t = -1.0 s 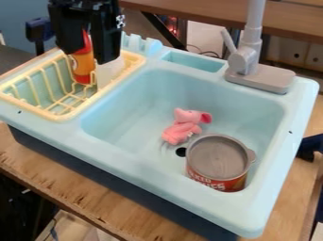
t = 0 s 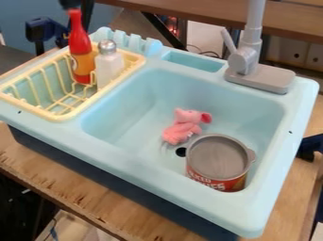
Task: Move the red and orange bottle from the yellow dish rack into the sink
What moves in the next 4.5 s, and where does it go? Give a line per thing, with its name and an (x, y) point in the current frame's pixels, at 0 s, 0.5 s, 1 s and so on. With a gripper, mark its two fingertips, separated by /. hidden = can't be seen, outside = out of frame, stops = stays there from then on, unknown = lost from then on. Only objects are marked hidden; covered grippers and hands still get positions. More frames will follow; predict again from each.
red and orange bottle: (81, 51) (81, 51) (81, 51) (75, 44) (68, 36) (85, 44) (117, 62) (117, 81) (117, 100) (118, 119)
black robot gripper: (44, 0)/(72, 7) (47, 2)/(73, 9) (55, 13)/(79, 21) (52, 9)/(71, 15) (49, 5)/(64, 8) (65, 14)/(78, 16) (93, 31)/(107, 34) (96, 51)/(111, 55) (98, 71)/(115, 76) (100, 92)/(118, 97)

